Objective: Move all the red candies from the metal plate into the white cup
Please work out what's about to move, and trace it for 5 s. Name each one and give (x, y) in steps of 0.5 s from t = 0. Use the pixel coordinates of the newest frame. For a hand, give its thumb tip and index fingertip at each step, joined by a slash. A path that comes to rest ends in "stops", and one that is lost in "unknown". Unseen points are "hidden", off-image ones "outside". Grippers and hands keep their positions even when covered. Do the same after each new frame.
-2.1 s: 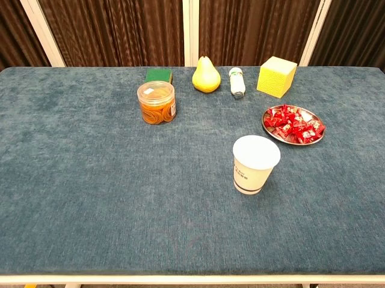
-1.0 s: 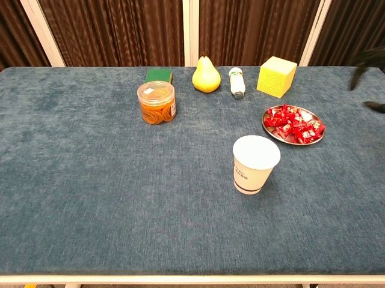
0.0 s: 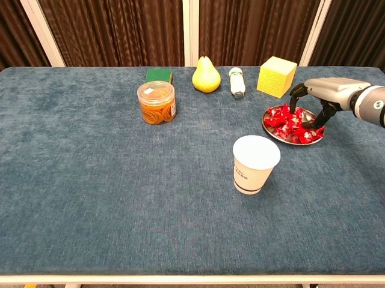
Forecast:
red wrapped candy: (295, 118) (293, 117) (294, 116) (294, 104) (270, 122) hidden hidden hidden hidden hidden hidden
red wrapped candy: (301, 130) (302, 130) (302, 130) (302, 130) (302, 130) (302, 130) (302, 130) (302, 130) (301, 130) (298, 119) (288, 110)
right robot hand: (302, 125)/(292, 113) (295, 125)/(283, 110) (298, 123)/(288, 112) (297, 111)/(287, 103) (275, 128)/(262, 121) (268, 127)/(250, 116) (293, 124)/(277, 109) (307, 130)/(295, 118) (305, 132)/(295, 124) (301, 122)/(292, 115) (291, 112)/(283, 108)

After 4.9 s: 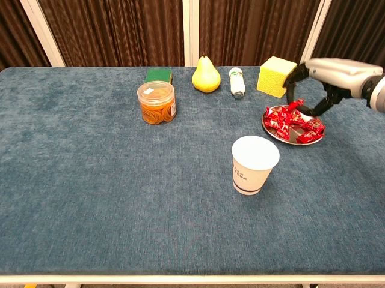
red wrapped candy: (295, 105) (261, 131) (252, 169) (252, 169) (252, 169) (252, 169) (252, 169) (252, 169) (252, 169) hidden hidden
red wrapped candy: (283, 130) (283, 130) (283, 130) (283, 130) (283, 130) (283, 130) (283, 130) (275, 113) (258, 139) (246, 160) (246, 160)
right robot hand: (297, 107)/(290, 103) (266, 131)/(256, 129) (265, 153)/(240, 126) (309, 113)/(298, 97) (293, 130)/(283, 117) (291, 131)/(281, 119) (288, 134)/(284, 124) (281, 113)/(276, 105) (265, 138)/(257, 131) (266, 128)/(244, 109) (288, 111)/(274, 99)

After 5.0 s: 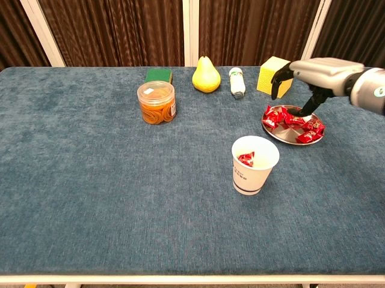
red wrapped candy: (271, 121) (271, 121) (271, 123) (266, 111) (260, 124) (254, 159) stops
red wrapped candy: (294, 121) (294, 121) (294, 121) (294, 121) (294, 121) (294, 121) (294, 121) (293, 120) (292, 119) (283, 117) (263, 113)
right robot hand: (288, 111)/(274, 99) (280, 121)/(269, 111) (277, 126)/(269, 118) (273, 115)/(263, 107) (267, 128)/(254, 120) (266, 137)/(248, 127) (292, 104)/(279, 92) (306, 117)/(298, 105) (298, 122)/(291, 112) (286, 120)/(280, 111) (269, 114)/(259, 106)

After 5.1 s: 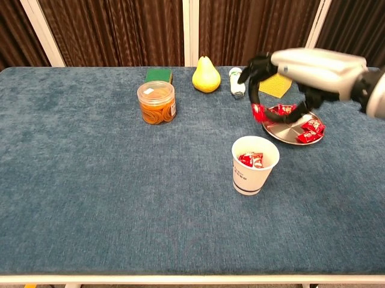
red wrapped candy: (259, 113) (250, 153) (248, 157) stops
red wrapped candy: (274, 114) (274, 114) (274, 114) (274, 114) (275, 115) (274, 117) (273, 114) (265, 121) (254, 137) (245, 149) (243, 151)
right robot hand: (265, 113)/(255, 104) (260, 140)/(248, 135) (278, 109)/(260, 92) (278, 115)/(267, 101) (279, 119)/(273, 109) (277, 121)/(271, 112) (274, 118)/(269, 109) (268, 125)/(260, 116) (260, 141)/(248, 131) (267, 125)/(250, 116) (298, 111)/(286, 96)

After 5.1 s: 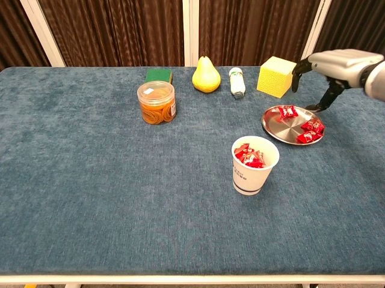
red wrapped candy: (288, 112) (288, 112) (288, 112) (289, 115) (276, 112) (263, 118) (263, 154) stops
red wrapped candy: (308, 137) (308, 137) (308, 137) (308, 137) (308, 137) (308, 137) (308, 137) (308, 137) (308, 137) (306, 137) (300, 134)
right robot hand: (306, 108)/(294, 92) (294, 115)/(286, 105) (293, 119)/(287, 107) (292, 120)/(288, 111) (280, 116)/(275, 107) (268, 119)/(260, 110) (275, 139)/(260, 129) (313, 112)/(299, 101) (327, 129)/(315, 119) (314, 138)/(304, 128) (306, 135)/(301, 127)

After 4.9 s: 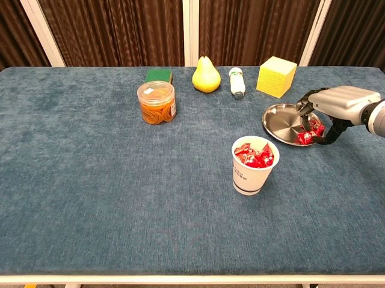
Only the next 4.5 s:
red wrapped candy: (307, 137) (274, 120) (258, 141) (258, 152) stops
red wrapped candy: (313, 126) (313, 126) hidden (313, 126) (313, 126) (313, 126) (311, 126) (308, 126) (308, 127) (303, 123)
right robot hand: (313, 139)/(307, 130) (281, 121)/(277, 112) (264, 142)/(255, 134) (284, 125)/(263, 109) (322, 117)/(308, 105) (334, 124)/(324, 115) (320, 127)/(311, 118) (310, 131)/(302, 121) (311, 131)/(305, 120) (305, 126)/(302, 116)

